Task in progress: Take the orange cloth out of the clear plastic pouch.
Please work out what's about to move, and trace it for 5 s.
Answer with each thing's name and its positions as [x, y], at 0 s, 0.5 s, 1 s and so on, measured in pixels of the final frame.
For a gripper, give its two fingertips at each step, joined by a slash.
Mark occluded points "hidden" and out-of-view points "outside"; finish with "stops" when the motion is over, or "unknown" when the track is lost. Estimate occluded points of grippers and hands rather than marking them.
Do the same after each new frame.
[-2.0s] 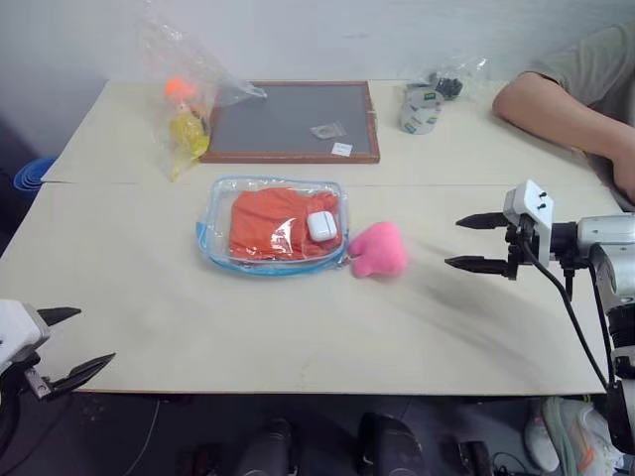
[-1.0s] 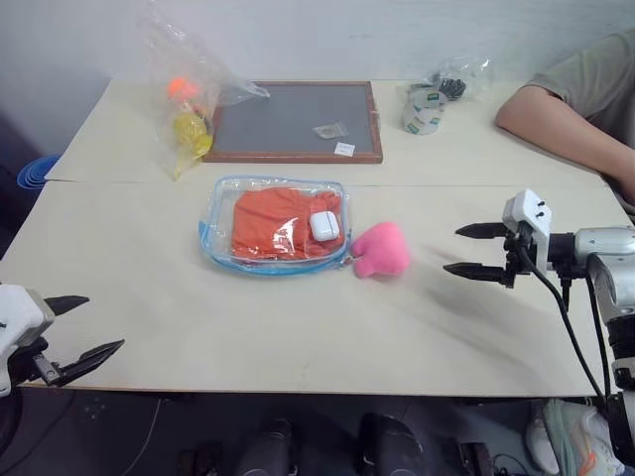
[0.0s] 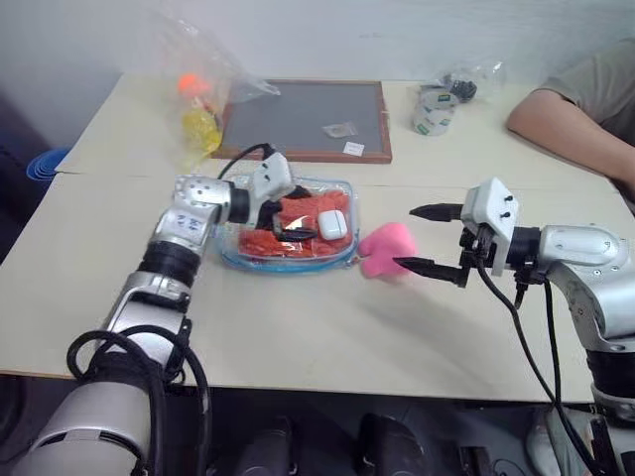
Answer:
white earbud case: [326, 226] [331, 227] [321, 227] [330, 227] [329, 226] [327, 224] [129, 229] [132, 225] [132, 225] hidden [132, 225]
left gripper: [312, 194]/[317, 234] [340, 211]/[348, 242] [283, 190]/[295, 207] [313, 190]/[323, 233] [323, 200]/[330, 238] [321, 209]/[328, 241] [69, 242]/[101, 248] [66, 283]/[70, 286] [206, 225]/[222, 275] [228, 232]/[232, 264] [231, 242]/[232, 255]
right gripper: [409, 212]/[393, 260] [426, 215]/[404, 261] [409, 210]/[390, 257] [394, 212]/[379, 259] [399, 214]/[382, 261] [404, 211]/[384, 258] [353, 219]/[343, 268] [332, 224]/[327, 274] [353, 222]/[346, 271] [366, 224]/[356, 273] [378, 230]/[367, 277]

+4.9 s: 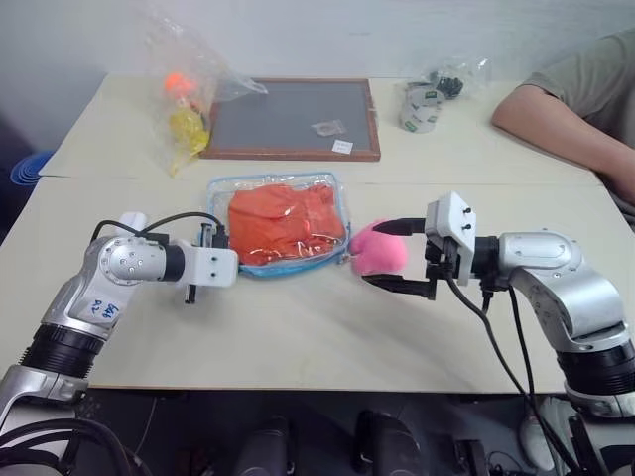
clear plastic pouch with blue trim: [278, 224] [295, 234] [313, 243] [315, 244] [312, 244] [310, 244] [311, 244] [311, 244] [311, 244] [307, 242] [312, 240]
orange cloth: [285, 224] [303, 233] [321, 241] [324, 243] [321, 243] [318, 244] [317, 244] [317, 244] [317, 244] [317, 243] [321, 241]
pink plush keychain: [379, 249] [401, 255] [423, 261] [423, 267] [391, 283] [335, 303] [323, 310] [334, 313] [333, 317] [315, 318] [271, 303]
left gripper: [227, 239]/[229, 250] [246, 253]/[245, 274] [265, 267]/[261, 298] [249, 256]/[255, 293] [246, 248]/[257, 285] [263, 256]/[274, 293] [280, 270]/[287, 307] [328, 277]/[332, 314] [329, 298]/[332, 313] [309, 311]/[310, 316] [260, 294]/[267, 302]
right gripper: [371, 228]/[361, 277] [407, 236]/[393, 279] [443, 243]/[424, 281] [441, 261]/[429, 281] [410, 279]/[405, 293] [353, 295]/[355, 309] [330, 290]/[341, 334] [372, 250]/[378, 304] [362, 264]/[366, 296] [360, 280]/[363, 289] [373, 269]/[376, 288]

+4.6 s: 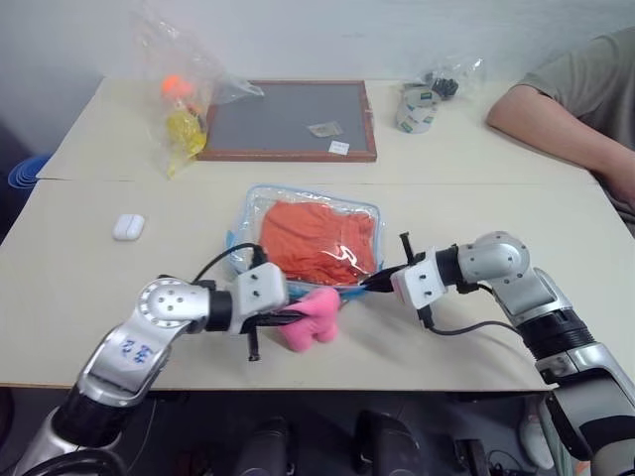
clear plastic pouch with blue trim: [307, 242] [314, 240] [321, 238] [325, 237] [328, 237] [336, 233] [340, 231] [338, 230] [337, 228] [339, 234] [343, 235]
orange cloth: [316, 243] [323, 240] [329, 238] [333, 237] [336, 236] [343, 231] [345, 229] [343, 227] [340, 225] [344, 241] [410, 224]
pink plush keychain: [311, 318] [261, 299] [212, 280] [193, 272] [196, 277] [222, 273] [238, 269] [245, 270] [252, 271] stops
left gripper: [305, 312]/[306, 316] [248, 289]/[258, 298] [192, 265]/[210, 280] [194, 244]/[212, 269] [290, 250]/[285, 276] [300, 244]/[299, 254] [307, 237]/[310, 241] [312, 228]/[315, 232] [317, 219]/[319, 223] [317, 212]/[320, 216] [316, 222]/[319, 226]
right gripper: [361, 283]/[364, 288] [376, 265]/[379, 288] [391, 248]/[394, 289] [405, 246]/[402, 296] [399, 262]/[394, 311] [368, 271]/[368, 287] [352, 253]/[352, 257] [351, 239]/[347, 246] [349, 225]/[343, 235] [335, 248]/[333, 252] [392, 224]/[395, 229]

